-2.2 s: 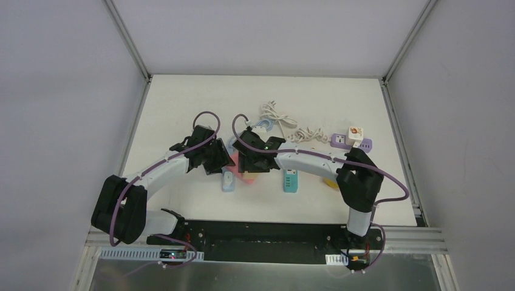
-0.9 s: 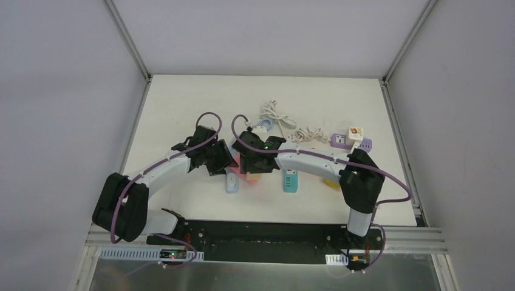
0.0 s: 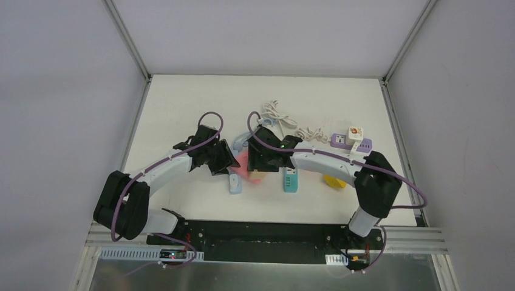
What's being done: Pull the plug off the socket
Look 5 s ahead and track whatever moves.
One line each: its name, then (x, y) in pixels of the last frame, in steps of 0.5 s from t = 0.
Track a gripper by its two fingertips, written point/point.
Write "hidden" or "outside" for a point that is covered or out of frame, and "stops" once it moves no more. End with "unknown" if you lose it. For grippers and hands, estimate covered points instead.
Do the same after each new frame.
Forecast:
pink triangular socket: (249, 167) (249, 167) (249, 167) (249, 167) (249, 167) (250, 167) (251, 167) (249, 168) (243, 169) (238, 170) (238, 170)
light blue power strip: (234, 173) (234, 173) (234, 173) (234, 173) (235, 173) (237, 173) (237, 173) (235, 173) (228, 173) (224, 175) (224, 175)
tan cube adapter: (257, 170) (254, 170) (260, 161) (280, 153) (284, 176) (277, 184) (275, 176) (274, 168) stops
small white charger plug: (235, 180) (235, 180) (235, 180) (235, 180) (236, 180) (240, 180) (240, 180) (237, 180) (230, 180) (224, 182) (224, 182)
robot's left gripper: (225, 173)/(235, 169) (227, 172)/(235, 168) (228, 172)/(235, 168) (225, 170)/(234, 166) (216, 173)/(233, 166) (212, 171)/(231, 163) (215, 169)/(233, 163) (219, 172)/(236, 166) (221, 169)/(238, 163) (217, 171)/(235, 166) (216, 171)/(231, 167)
robot's right gripper: (249, 169)/(263, 170) (246, 170)/(261, 167) (248, 153)/(261, 155) (279, 144)/(292, 149) (276, 174)/(288, 179) (268, 178)/(283, 184) (258, 155)/(277, 159) (250, 151)/(262, 152) (251, 148)/(253, 149) (244, 151)/(246, 151) (244, 152)/(246, 152)

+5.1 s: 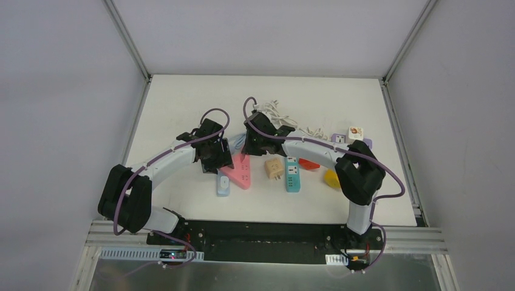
small pink plug: (245, 151) (248, 150) (251, 147) (257, 143) (262, 147) (260, 150) stops
robot's left gripper: (216, 171)/(230, 167) (216, 171)/(229, 168) (216, 171)/(229, 168) (215, 168)/(230, 163) (201, 157)/(222, 151) (190, 167)/(210, 160) (191, 171)/(210, 163) (195, 176)/(212, 165) (201, 176)/(216, 165) (209, 177)/(223, 167) (216, 176)/(228, 165)
robot's right gripper: (244, 152)/(246, 152) (243, 151)/(246, 152) (238, 141)/(241, 141) (265, 134)/(267, 135) (259, 144)/(263, 145) (255, 142)/(270, 147) (237, 151)/(255, 154) (218, 180)/(235, 181) (219, 181)/(228, 181) (222, 182)/(228, 182) (226, 183)/(232, 183)

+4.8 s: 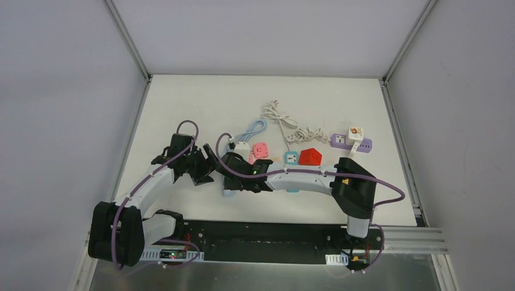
robot's left gripper: (214, 178)/(226, 167) (217, 174)/(230, 163) (218, 175)/(230, 167) (220, 174)/(228, 169) stops
robot's right gripper: (226, 183)/(232, 183) (223, 183)/(235, 183) (227, 187)/(232, 187) (226, 187)/(232, 186) (227, 186)/(233, 186) (230, 186)/(235, 186) (230, 185)/(236, 185) (231, 184)/(237, 184) (232, 183)/(238, 183) (238, 176)/(243, 176) (238, 172)/(244, 173)

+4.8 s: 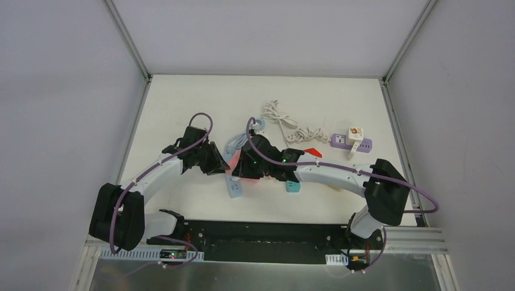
pink triangular socket: (245, 166) (246, 166) (246, 166) (247, 166) (248, 166) (249, 166) (249, 166) (248, 164) (246, 162) (233, 159) (222, 161)
light blue power strip: (233, 176) (234, 175) (234, 175) (234, 175) (234, 175) (234, 175) (234, 175) (233, 174) (232, 175) (225, 176) (213, 179)
small white charger plug: (236, 176) (268, 175) (283, 193) (283, 196) stops
robot's left gripper: (222, 171)/(226, 169) (219, 171)/(226, 167) (209, 165)/(220, 160) (210, 182)/(225, 174) (218, 185)/(234, 183) (228, 181)/(244, 181) (232, 182)/(240, 182) (230, 186)/(236, 185) (229, 187)/(234, 185) (218, 190)/(229, 187) (201, 192)/(218, 185)
robot's right gripper: (235, 173)/(240, 174) (265, 173)/(271, 174) (281, 192)/(286, 193) (278, 188)/(296, 193) (267, 179)/(284, 184) (272, 181)/(287, 186) (273, 181)/(288, 186) (258, 179)/(270, 186) (243, 170)/(253, 179) (238, 169)/(241, 173) (222, 175)/(224, 178)

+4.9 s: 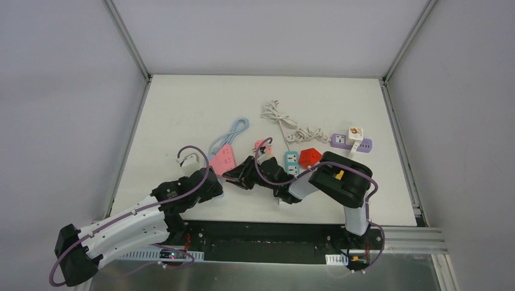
pink triangular socket: (222, 162) (219, 158) (216, 154) (216, 153) (217, 152) (216, 152) (216, 151) (215, 149) (222, 150) (228, 151) (231, 152)
light blue power strip: (213, 179) (211, 176) (207, 172) stops
tan cube adapter: hidden hidden (266, 150) (267, 150) (267, 149) (267, 148) (268, 148) (269, 148) (278, 151) (284, 153) (284, 156)
small pink plug: (263, 147) (264, 143) (265, 138) stops
teal power strip: (292, 172) (292, 172) (292, 172) (292, 172) (292, 172) (292, 172) (292, 172) (292, 172) (299, 171) (306, 169) (307, 168)
red cube adapter: (310, 159) (310, 159) hidden hidden hidden hidden hidden hidden (318, 159) hidden (324, 160)
yellow cube adapter: (336, 178) hidden hidden hidden hidden hidden hidden hidden hidden hidden (345, 187)
robot's left gripper: (204, 191)/(220, 186) (202, 189)/(218, 182) (208, 187)/(215, 183) (210, 187)/(215, 183) (210, 186)/(215, 182) (212, 188)/(216, 184) (213, 194)/(217, 191) (211, 197)/(216, 194) (199, 185)/(207, 180) (190, 185)/(201, 179) (188, 185)/(201, 178)
robot's right gripper: (223, 175)/(226, 179) (221, 170)/(225, 176) (220, 166)/(222, 169) (222, 165)/(223, 167) (222, 163)/(223, 165) (223, 166)/(224, 168) (218, 159)/(220, 163) (222, 158)/(223, 162) (225, 157)/(226, 161) (231, 156)/(233, 161) (230, 156)/(239, 168)

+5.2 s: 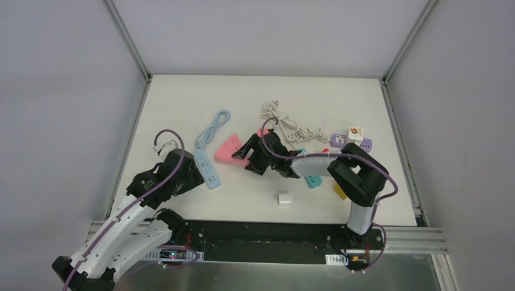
teal power strip: (307, 168) (307, 168) (307, 168) (307, 168) (307, 168) (307, 168) (303, 162) (290, 158) stops
purple power strip: (352, 143) (352, 143) (352, 143) (352, 143) (351, 143) (350, 142) (337, 140) (324, 141) stops
white cube adapter with picture: (355, 135) (355, 135) (355, 135) (355, 135) (355, 135) (355, 134) hidden (328, 133) (327, 132) hidden hidden
robot's left gripper: (188, 184)/(201, 177) (185, 183)/(202, 177) (185, 178)/(209, 171) (196, 169)/(220, 164) (205, 165)/(228, 160) (216, 156)/(238, 152) (236, 144)/(256, 139) (283, 131)/(300, 129) (298, 135)/(314, 137) (316, 139)/(333, 144) (314, 143)/(329, 147)
robot's right gripper: (233, 155)/(245, 166) (259, 133)/(278, 139) (320, 127)/(344, 133) (353, 127)/(374, 140) (350, 136)/(365, 147) (354, 146)/(357, 148) (337, 143)/(339, 144) (318, 142)/(332, 146) (329, 121)/(342, 127) (331, 129)/(335, 131) (330, 131)/(335, 134)

